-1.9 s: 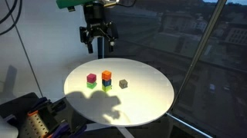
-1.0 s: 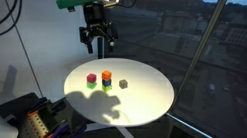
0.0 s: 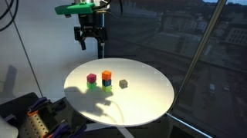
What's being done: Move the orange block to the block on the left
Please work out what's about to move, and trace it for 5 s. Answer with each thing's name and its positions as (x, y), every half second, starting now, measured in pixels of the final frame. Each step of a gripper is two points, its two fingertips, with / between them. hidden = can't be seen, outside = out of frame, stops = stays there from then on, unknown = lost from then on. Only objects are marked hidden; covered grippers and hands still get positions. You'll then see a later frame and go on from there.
gripper: (101, 52)/(85, 50) (101, 50)/(87, 48) (101, 50)/(89, 47) (104, 54)/(93, 51) (107, 59)/(96, 56) (111, 61)/(100, 57) (114, 63)/(105, 59) (115, 65)/(107, 60) (112, 68)/(105, 63) (110, 72)/(101, 68) (109, 73)/(100, 70)

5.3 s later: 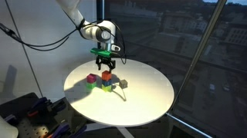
orange block: (107, 76) (107, 76) (107, 76) (107, 76) (107, 76) (107, 76) (107, 76) (107, 75) (108, 72) (106, 69) (103, 67)
gripper: (110, 73)/(100, 70) (110, 74)/(100, 70) (110, 73)/(100, 70) (111, 73)/(101, 70) (112, 75)/(103, 71) (112, 77)/(103, 73) (110, 78)/(104, 76) (109, 78)/(105, 76) (110, 74)/(105, 72) (108, 71)/(103, 70) (106, 70)/(100, 69)

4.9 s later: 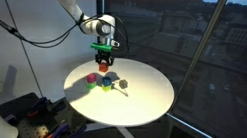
orange block: (103, 67) (100, 67) (96, 67) (93, 66) (93, 67) (92, 67) (92, 67) (91, 67) (90, 68) stops
gripper: (106, 70)/(101, 69) (102, 70)/(97, 68) (97, 69)/(92, 68) (95, 69)/(90, 68) (95, 69)/(90, 68) (95, 69)/(90, 68) (94, 69)/(89, 68) (93, 69)/(88, 68) (92, 70)/(87, 69) stops

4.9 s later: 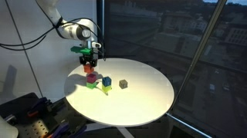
orange block: (89, 69) (89, 70) (90, 70) (89, 71) (90, 72) stops
gripper: (91, 71)/(86, 70) (92, 72)/(87, 71) (92, 73)/(87, 72) (91, 74)/(87, 73) (92, 75)/(87, 74) (93, 75)/(88, 74) (95, 75)/(86, 73) (94, 74)/(84, 72) (93, 69)/(83, 67) (93, 66)/(83, 64) (94, 63)/(85, 60)

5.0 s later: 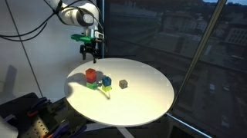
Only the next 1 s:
gripper: (94, 63)/(85, 60) (95, 59)/(86, 56) (94, 57)/(85, 53)

